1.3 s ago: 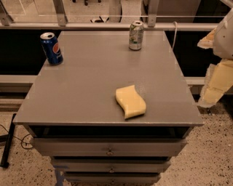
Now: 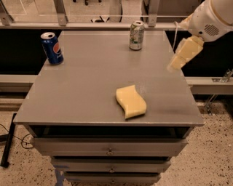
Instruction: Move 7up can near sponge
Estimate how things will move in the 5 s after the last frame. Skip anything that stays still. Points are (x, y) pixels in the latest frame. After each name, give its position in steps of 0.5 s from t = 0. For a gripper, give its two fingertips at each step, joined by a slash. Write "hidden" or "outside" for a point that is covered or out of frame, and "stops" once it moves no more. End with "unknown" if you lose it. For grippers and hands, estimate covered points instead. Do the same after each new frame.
7up can: (137, 36) (137, 35) (137, 35) (136, 36) (136, 36) (136, 36) (138, 33) (140, 30) (146, 33) (149, 47) (151, 60)
robot gripper: (169, 69)/(180, 25) (153, 52)/(168, 22) (143, 43)/(154, 23) (135, 40)/(142, 25) (129, 37)/(135, 25) (130, 35)/(134, 27) (132, 32)/(135, 26) (135, 29)/(138, 22) (141, 31)/(143, 24) (146, 47)/(148, 37) (148, 60)/(149, 49)

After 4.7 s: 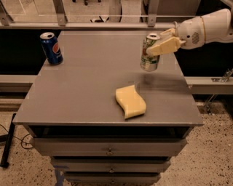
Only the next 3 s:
7up can: (151, 52) (151, 64) (150, 71) (147, 75) (145, 80) (145, 81) (146, 83)
robot gripper: (147, 52)/(149, 42) (148, 64)/(150, 53) (147, 72)/(149, 59) (146, 78)/(147, 64) (144, 84)/(145, 68) (147, 89)/(145, 66) (158, 101)/(147, 58)

